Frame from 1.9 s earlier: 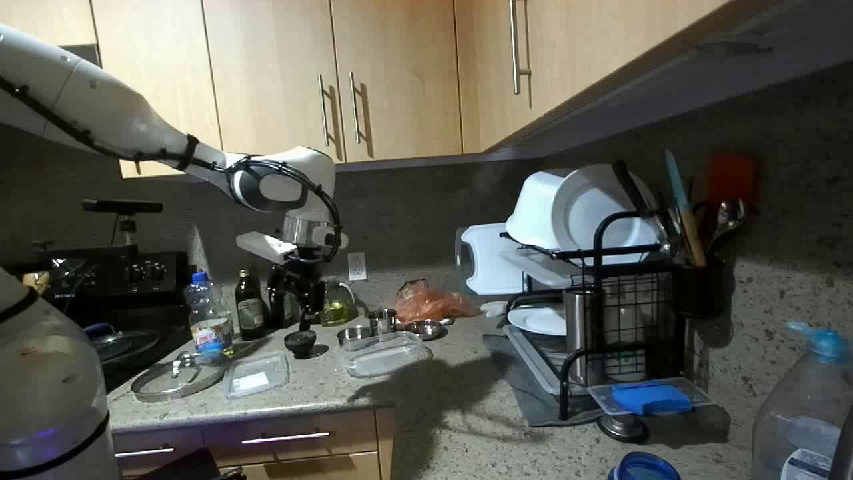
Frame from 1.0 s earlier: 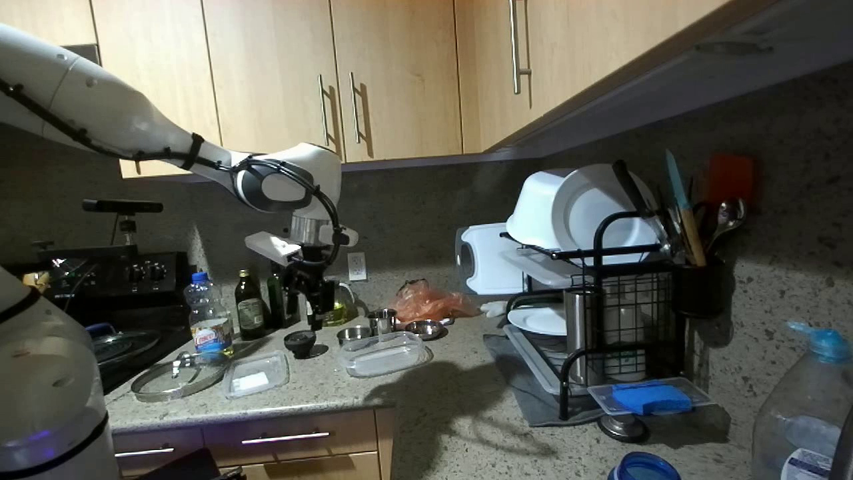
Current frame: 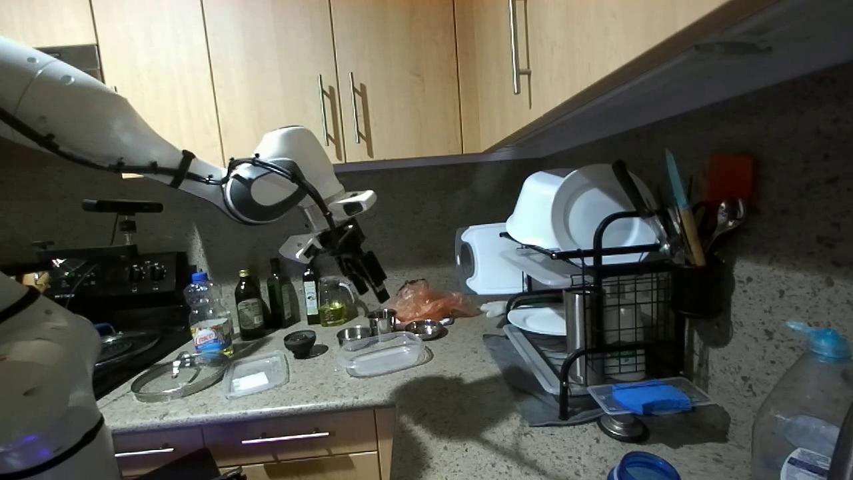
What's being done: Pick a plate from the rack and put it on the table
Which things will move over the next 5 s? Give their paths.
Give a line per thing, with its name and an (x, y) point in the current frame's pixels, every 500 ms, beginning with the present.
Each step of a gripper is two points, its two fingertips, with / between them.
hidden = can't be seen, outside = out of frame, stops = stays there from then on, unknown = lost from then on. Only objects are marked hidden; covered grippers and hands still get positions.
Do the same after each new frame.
gripper: (386, 299)/(366, 292) (391, 291)/(380, 281) (406, 279)/(396, 270) (452, 242)/(439, 242) (465, 231)/(451, 232) (484, 211)/(469, 214) (516, 174)/(499, 182) (535, 160)/(514, 169) (538, 163)/(517, 171) (540, 165)/(519, 173) (543, 182)/(520, 187)

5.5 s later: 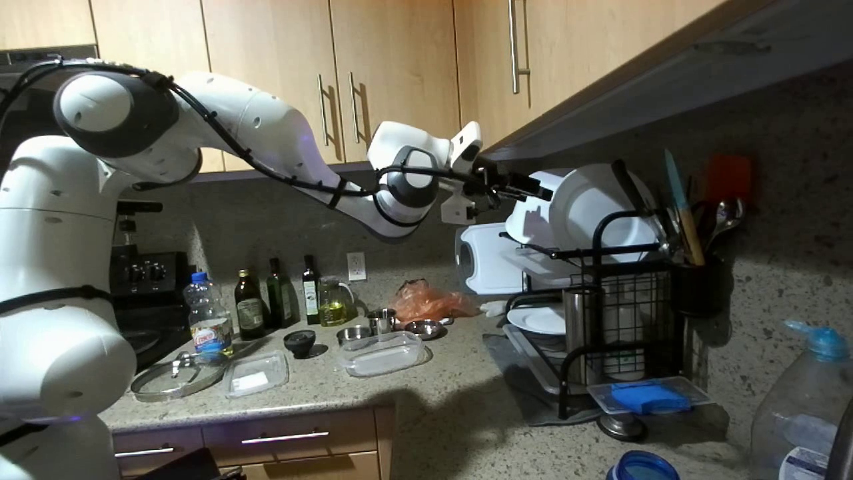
gripper: (549, 195)/(526, 197) (549, 199)/(526, 199) (549, 200)/(526, 201) (550, 203)/(527, 203) (553, 206)/(532, 205) (555, 208)/(547, 206) (556, 205)/(555, 205) (562, 210)/(549, 207) (564, 204)/(543, 200) (567, 198)/(548, 195) (567, 203)/(559, 202)

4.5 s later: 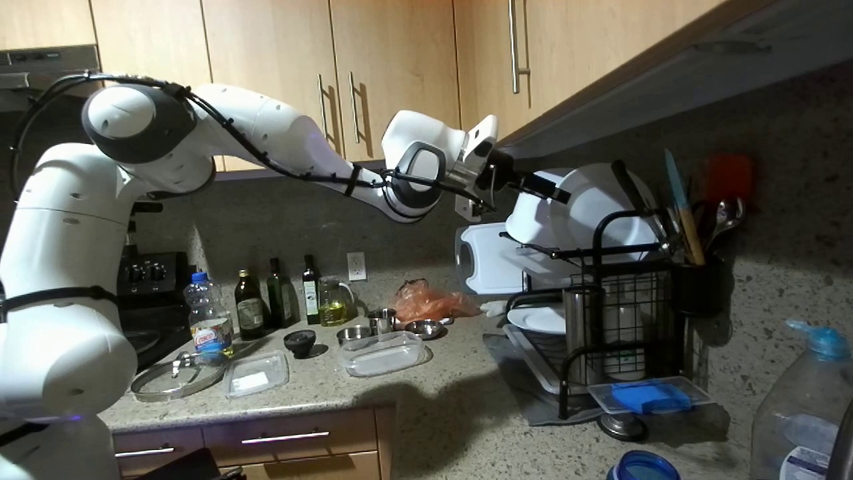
white round plate: (605, 216) (605, 215) (607, 213) (608, 210) (608, 206) (605, 202) (602, 201) (596, 198) (589, 196) (577, 198) (565, 199)
gripper: (567, 197)/(547, 195) (567, 203)/(559, 202) (566, 201)/(564, 201) (567, 199)/(565, 199) (568, 185)/(566, 185) (567, 176)/(565, 176) (564, 176)/(562, 176) (558, 174)/(557, 175) (550, 166)/(549, 166) (539, 168)/(538, 168) (526, 170)/(524, 170)

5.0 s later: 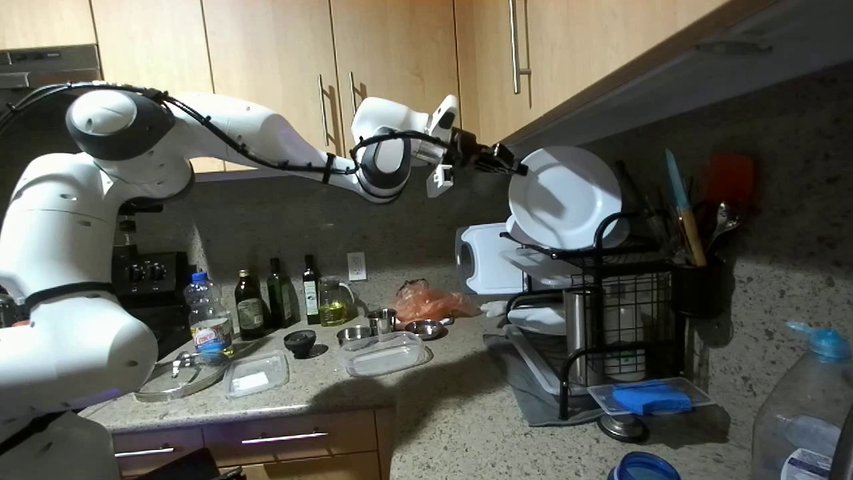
white round plate: (565, 199) (553, 195) (545, 194) (541, 202) (535, 205) (526, 203) (514, 209) (505, 217) (501, 222) (498, 224) (495, 226)
gripper: (526, 170)/(524, 170) (513, 166)/(512, 167) (504, 167)/(503, 168) (501, 176)/(500, 177) (497, 178)/(496, 179) (487, 177)/(486, 178) (477, 183)/(476, 184) (468, 191)/(468, 192) (463, 196)/(463, 197) stops

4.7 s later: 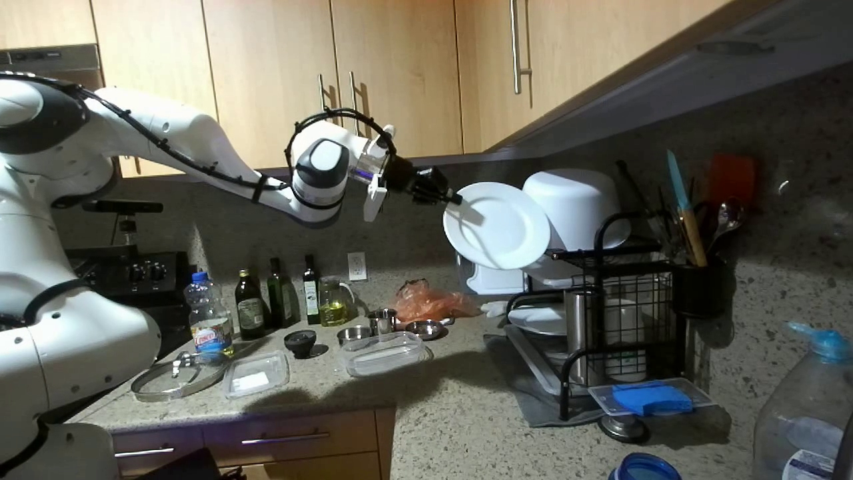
white round plate: (497, 225) (494, 227) (490, 230) (477, 247) (464, 266) (455, 290) (452, 309) (453, 323) (453, 337) (453, 341) (450, 345)
gripper: (460, 199)/(459, 200) (457, 199)/(457, 200) (457, 200)/(456, 201) (447, 215)/(446, 216) (433, 234)/(432, 234) (427, 258)/(426, 258) (422, 276)/(421, 277) (424, 288)/(423, 289) (426, 301)/(425, 302) (427, 307)/(426, 308) (425, 309)/(424, 310)

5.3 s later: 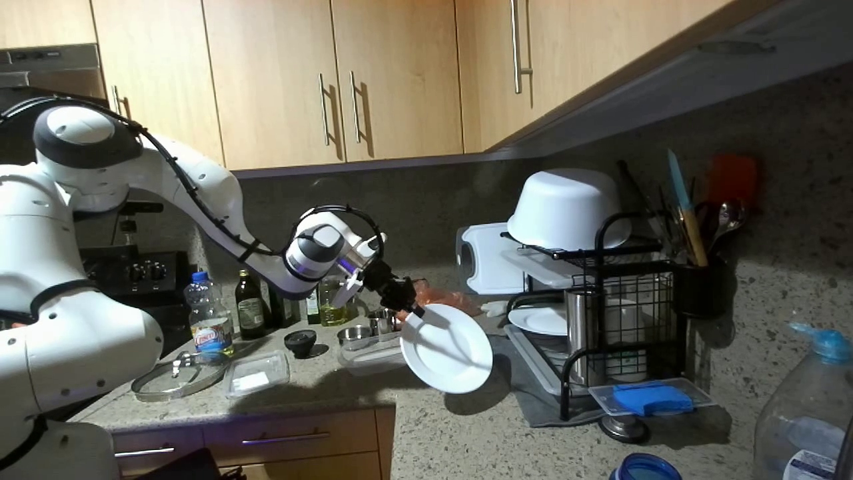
white round plate: (446, 348) (447, 362) (448, 374) (450, 382) (454, 388) (458, 391) (462, 394) (467, 395) (472, 396) stops
gripper: (421, 313)/(420, 314) (420, 326)/(419, 327) (426, 333)/(425, 334) (429, 341)/(428, 342) (434, 345)/(433, 346) (437, 349)/(436, 350) (441, 352)/(440, 353) (445, 354)/(444, 355) (449, 357)/(448, 358) (452, 359)/(451, 361) (452, 365)/(449, 368)

